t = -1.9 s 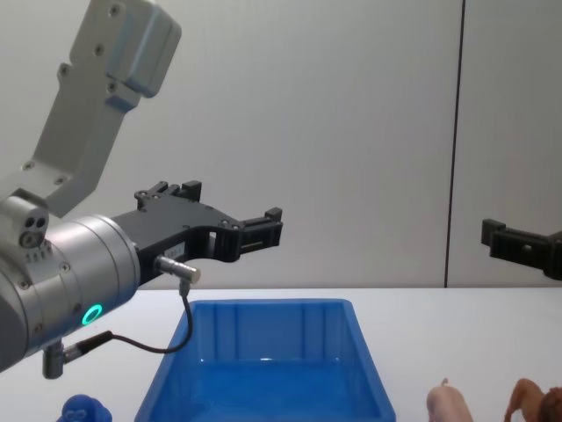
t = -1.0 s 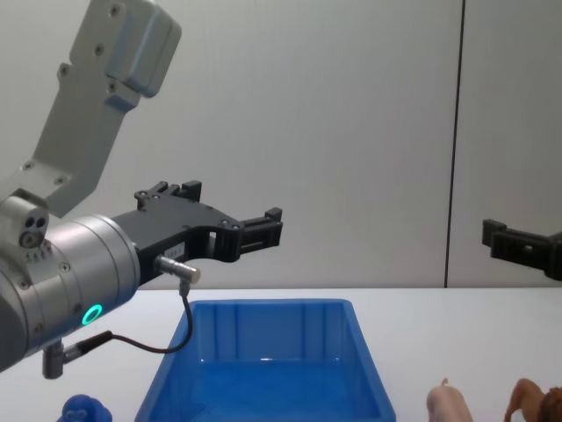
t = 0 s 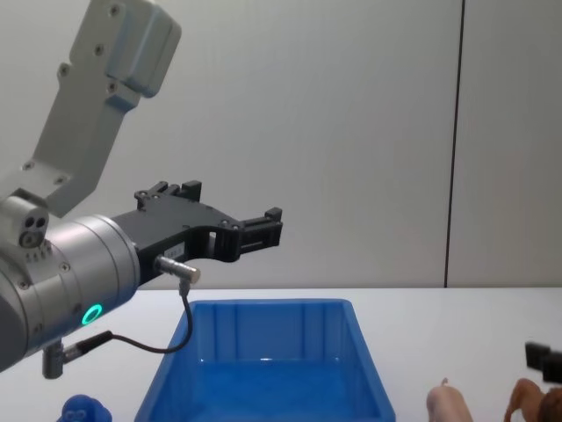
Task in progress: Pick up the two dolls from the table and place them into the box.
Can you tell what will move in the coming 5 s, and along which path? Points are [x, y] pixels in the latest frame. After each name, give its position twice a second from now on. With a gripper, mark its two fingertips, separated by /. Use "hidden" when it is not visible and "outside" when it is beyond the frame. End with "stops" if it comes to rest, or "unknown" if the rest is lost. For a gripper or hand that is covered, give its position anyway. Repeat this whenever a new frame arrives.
brown toy lion: [539, 408] [538, 408] [536, 408] [532, 368] [499, 282] [410, 234] [280, 366] [247, 415] stops
right gripper: [533, 354]/[560, 326] [528, 385]/[558, 364] [523, 416]/[555, 402] [517, 383]/[549, 366] [481, 297]/[512, 280] [392, 248]/[419, 233] [303, 256]/[348, 235] [312, 264]/[370, 236] [381, 277]/[440, 248] [423, 332]/[484, 300] [441, 396]/[503, 361]

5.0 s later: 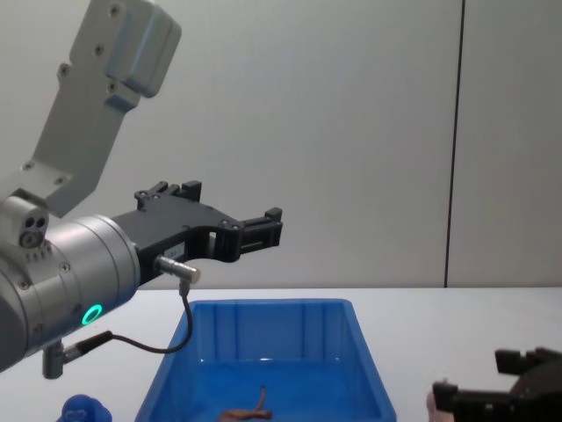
pink toy pig: [449, 408] [449, 408] [443, 407] [440, 347] [436, 288] [368, 250] [274, 314] [232, 368] [238, 370] [243, 373] [245, 374]
left gripper: [193, 189]/[275, 216] [193, 189]/[275, 216] [193, 189]/[275, 216] [193, 189]/[275, 216] [193, 189]/[275, 216] [193, 189]/[275, 216] [193, 189]/[275, 216] [182, 194]/[263, 222] [163, 203]/[244, 231] [144, 211]/[225, 240] [115, 246]/[195, 276]
right gripper: [441, 396]/[503, 361] [435, 420]/[496, 404] [445, 420]/[471, 416] [441, 364]/[465, 353] [436, 307]/[460, 291] [371, 267]/[396, 252] [323, 270]/[365, 250] [329, 283]/[384, 256] [364, 282]/[421, 253] [400, 281]/[457, 249] [415, 281]/[473, 248]

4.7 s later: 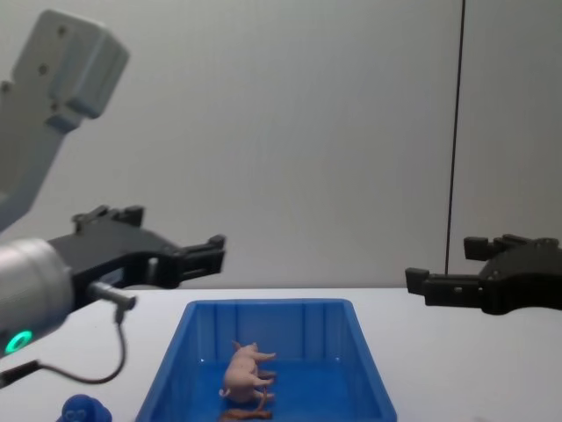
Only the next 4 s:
blue toy gorilla: [84, 414] [84, 414] [84, 414] [84, 414] [85, 414] [105, 386] [153, 315] [194, 281] [205, 397]
left gripper: [136, 215]/[218, 244] [101, 267]/[180, 298] [66, 320]/[143, 352] [46, 365]/[120, 399] [56, 391]/[119, 420] [86, 374]/[134, 394] [136, 304]/[180, 322] [189, 242]/[234, 262] [254, 207]/[317, 244]

